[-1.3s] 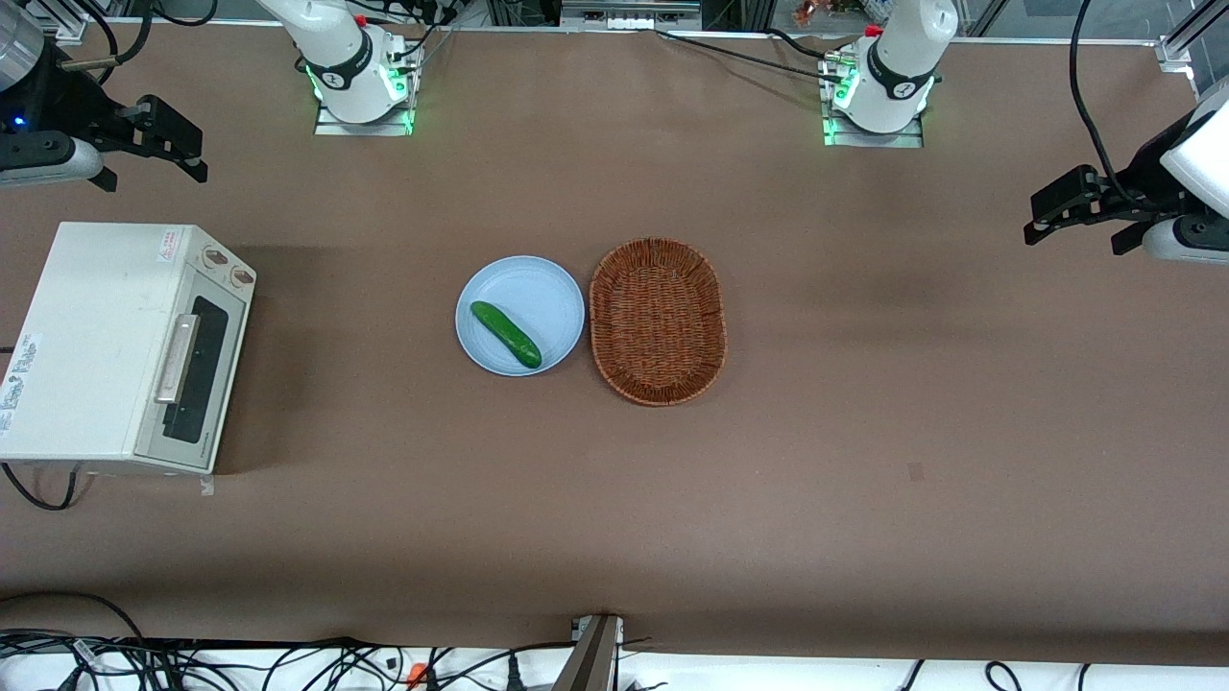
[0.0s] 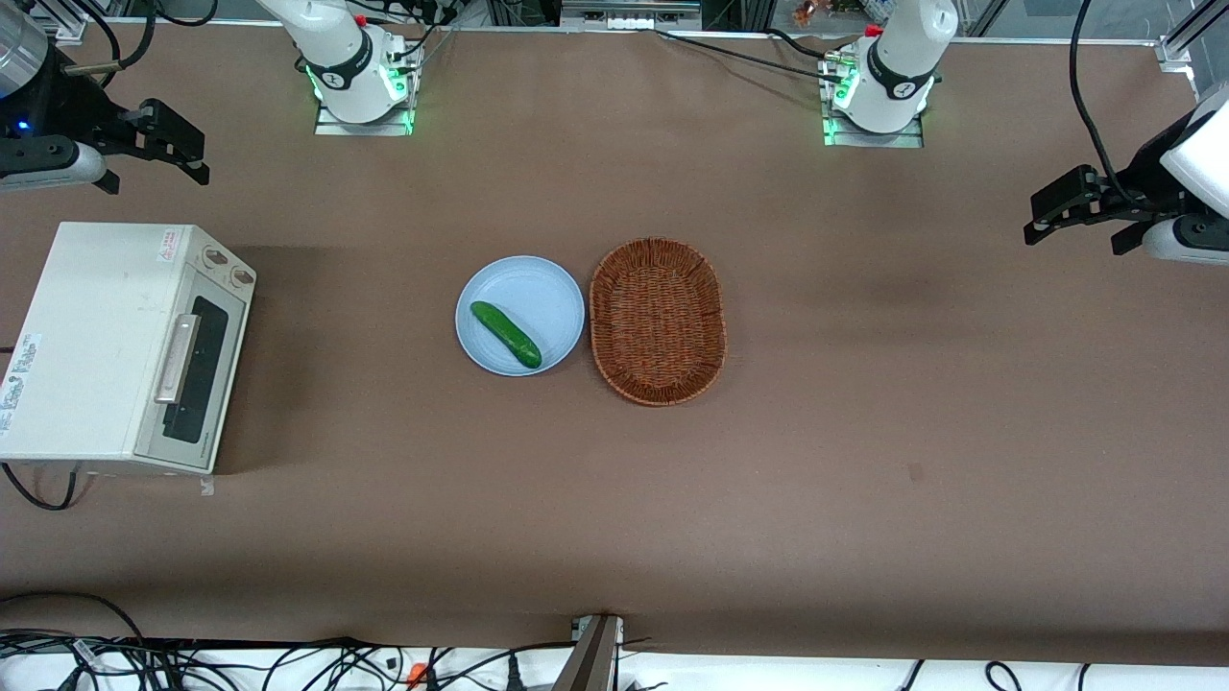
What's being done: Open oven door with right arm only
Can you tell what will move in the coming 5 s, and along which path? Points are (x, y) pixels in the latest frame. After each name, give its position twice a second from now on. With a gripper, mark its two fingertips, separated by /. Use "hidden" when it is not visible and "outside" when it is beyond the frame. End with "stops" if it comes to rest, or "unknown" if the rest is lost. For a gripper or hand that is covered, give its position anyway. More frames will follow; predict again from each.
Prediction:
toaster oven door: (196, 376) (196, 376) (196, 376) (196, 376) (196, 376) (196, 376) (196, 376) (196, 376) (197, 376) (211, 377) (241, 380)
gripper: (121, 187)/(202, 178) (122, 188)/(203, 179) (119, 197)/(201, 190) (156, 296)/(233, 289) (195, 344)/(264, 338) (167, 350)/(209, 344) (164, 353)/(168, 353) (174, 362)/(175, 361) (174, 362)/(175, 361) (190, 363)/(191, 363) (246, 372)/(248, 372)

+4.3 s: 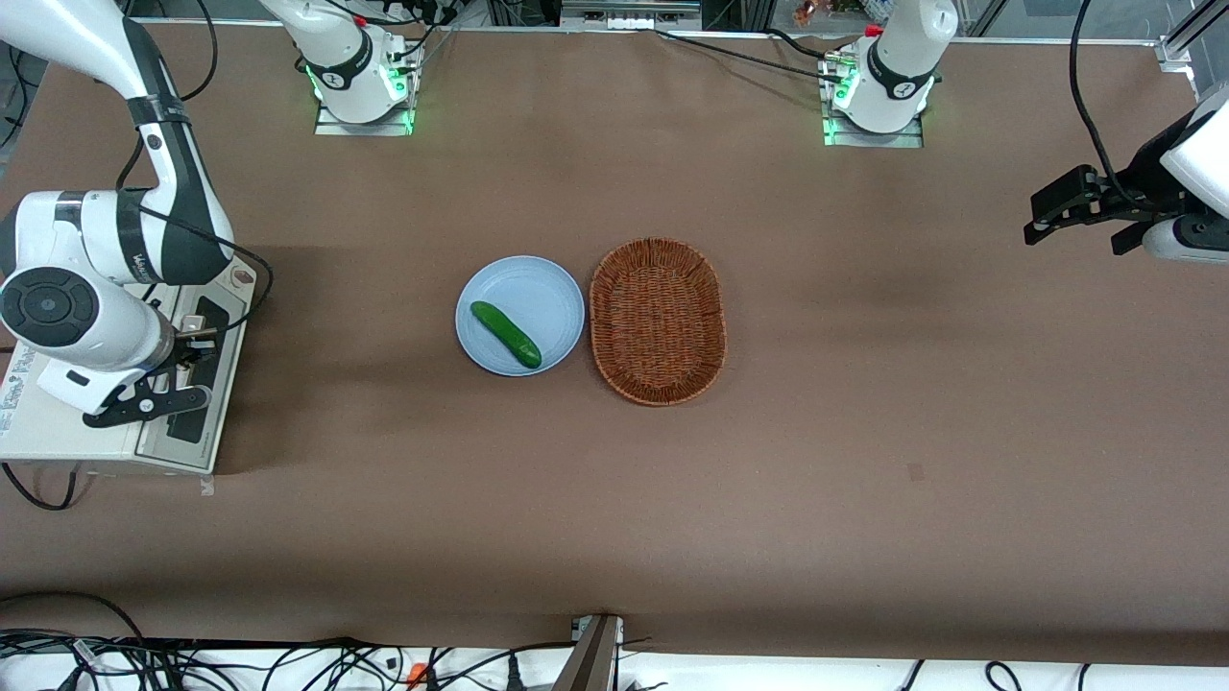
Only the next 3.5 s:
toaster oven door: (198, 376) (229, 379) (259, 382) (269, 384) stops
gripper: (181, 362)/(182, 362) (217, 367)/(218, 366) (283, 384)/(285, 384) (299, 388)/(304, 389) (226, 325)/(264, 328) (169, 228)/(246, 229) (160, 213)/(236, 210) unknown

